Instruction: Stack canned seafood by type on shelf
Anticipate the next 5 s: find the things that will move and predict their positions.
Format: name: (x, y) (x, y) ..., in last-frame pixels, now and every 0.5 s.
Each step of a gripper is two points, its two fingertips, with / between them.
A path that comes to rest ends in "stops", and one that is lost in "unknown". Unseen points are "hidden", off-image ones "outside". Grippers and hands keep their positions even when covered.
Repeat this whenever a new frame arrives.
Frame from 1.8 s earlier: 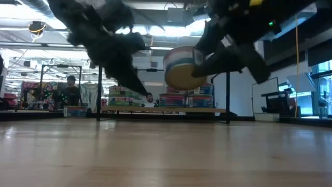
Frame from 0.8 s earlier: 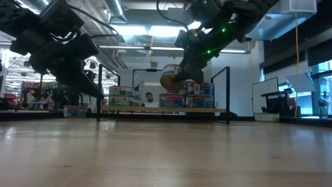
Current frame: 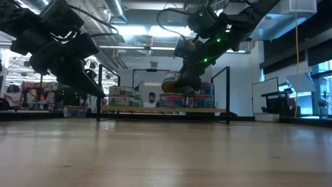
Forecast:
robot's left gripper: (104, 96)/(100, 94) (105, 96)/(100, 93) (104, 96)/(100, 94) (104, 96)/(100, 94) (104, 96)/(100, 94) (104, 97)/(99, 94) (96, 86)/(95, 85) (81, 82)/(84, 84) (79, 87)/(82, 90) (75, 86)/(81, 89) (74, 86)/(79, 89)
robot's right gripper: (175, 87)/(177, 80) (175, 93)/(178, 80) (176, 90)/(178, 78) (166, 84)/(168, 75) (164, 93)/(168, 78) (174, 93)/(175, 76) (165, 78)/(166, 65) (185, 112)/(177, 103) (187, 116)/(178, 105) stops

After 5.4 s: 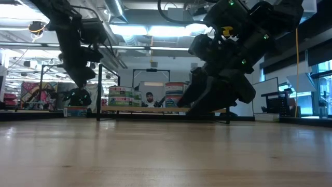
robot's left gripper: (81, 86)/(82, 87) (77, 86)/(77, 86) (80, 96)/(80, 96) (76, 103)/(76, 103) (75, 104)/(75, 104) (80, 97)/(80, 97) (77, 105)/(77, 105) (77, 98)/(77, 98) (77, 100)/(77, 100) (77, 107)/(77, 107) (77, 107)/(77, 107)
robot's right gripper: (187, 116)/(178, 106) (187, 115)/(178, 105) (187, 115)/(178, 105) (187, 115)/(178, 105) (186, 114)/(177, 104) (183, 111)/(175, 101) stops

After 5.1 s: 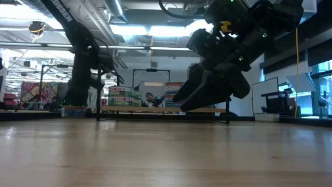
blue and pink salmon can: (74, 112) (71, 112) (68, 112) (67, 112) (67, 112) (66, 112) (64, 113) (71, 113) (83, 114) (95, 115) (113, 116)
robot's left gripper: (76, 107)/(76, 107) (70, 107)/(70, 107) (61, 100)/(61, 100) (67, 91)/(67, 91) (65, 101)/(65, 101) (65, 104)/(65, 104) (66, 106)/(66, 106) (53, 106)/(53, 106) (70, 108)/(70, 108) (103, 106)/(103, 106) (131, 97)/(131, 97)
robot's right gripper: (181, 109)/(174, 100) (181, 109)/(174, 100) (181, 109)/(174, 100) (181, 109)/(174, 100) (181, 109)/(174, 100) (181, 107)/(173, 99) (180, 106)/(172, 99) (180, 106)/(172, 99) (181, 107)/(173, 100) (181, 107)/(173, 99) (201, 102)/(186, 96)

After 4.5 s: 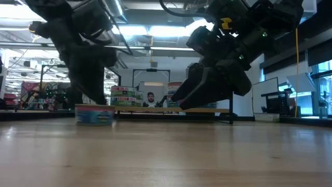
blue and pink salmon can: (95, 115) (113, 116) (113, 116) (113, 116) (107, 116) (103, 115) (103, 115) (112, 116) (120, 118) (122, 118) (124, 118)
robot's left gripper: (103, 106)/(103, 106) (131, 97)/(131, 97) (129, 89)/(128, 87) (122, 104)/(118, 104) (116, 107)/(112, 106) (120, 95)/(117, 89) (110, 105)/(108, 106) (111, 107)/(109, 103) (133, 90)/(130, 84) (113, 87)/(109, 83) (118, 98)/(113, 95)
robot's right gripper: (181, 107)/(173, 99) (201, 102)/(186, 96) (201, 97)/(187, 95) (157, 78)/(150, 73) (121, 108)/(120, 86) (123, 110)/(122, 87) (120, 108)/(119, 86) (126, 113)/(123, 89) (157, 103)/(145, 81) (140, 86)/(132, 71) (131, 106)/(125, 88)

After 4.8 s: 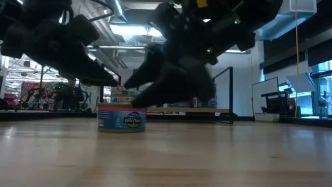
blue and pink salmon can: (122, 118) (126, 118) (129, 117) (127, 118) (123, 118) (123, 116) (123, 112) (124, 110) (132, 103) (145, 88) (149, 80)
robot's left gripper: (117, 84)/(112, 79) (123, 103)/(119, 101) (124, 116)/(122, 114) (127, 100)/(124, 96) (125, 101)/(119, 98) (125, 104)/(118, 102) (126, 110)/(122, 107) (127, 109)/(124, 106) (127, 103)/(123, 98) (109, 101)/(105, 97) (106, 102)/(102, 99)
robot's right gripper: (134, 104)/(126, 87) (133, 115)/(126, 95) (134, 130)/(129, 105) (141, 124)/(133, 96) (139, 117)/(132, 93) (135, 118)/(129, 94) (138, 129)/(130, 99) (131, 125)/(127, 103) (133, 118)/(131, 102) (148, 78)/(147, 66) (146, 79)/(148, 71)

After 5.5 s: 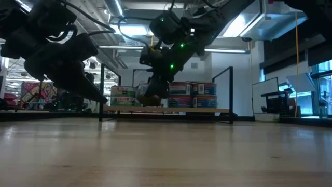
blue and pink salmon can: (149, 95) (150, 96) (151, 100) stops
robot's left gripper: (106, 101)/(102, 99) (108, 100)/(104, 97) (128, 79)/(125, 75) (151, 95)/(154, 95) (152, 95)/(157, 96) (154, 91)/(158, 92) (152, 93)/(154, 95) (156, 97)/(158, 100) (156, 94)/(158, 96) (167, 66)/(169, 65) (174, 73)/(171, 72)
robot's right gripper: (147, 95)/(150, 88) (147, 102)/(150, 92) (168, 74)/(165, 67) (232, 115)/(226, 108) (240, 131)/(235, 124) (238, 130)/(233, 123) (237, 128)/(232, 121) (237, 129)/(232, 122) (237, 129)/(233, 122) (227, 120)/(223, 114) outside/(327, 68)

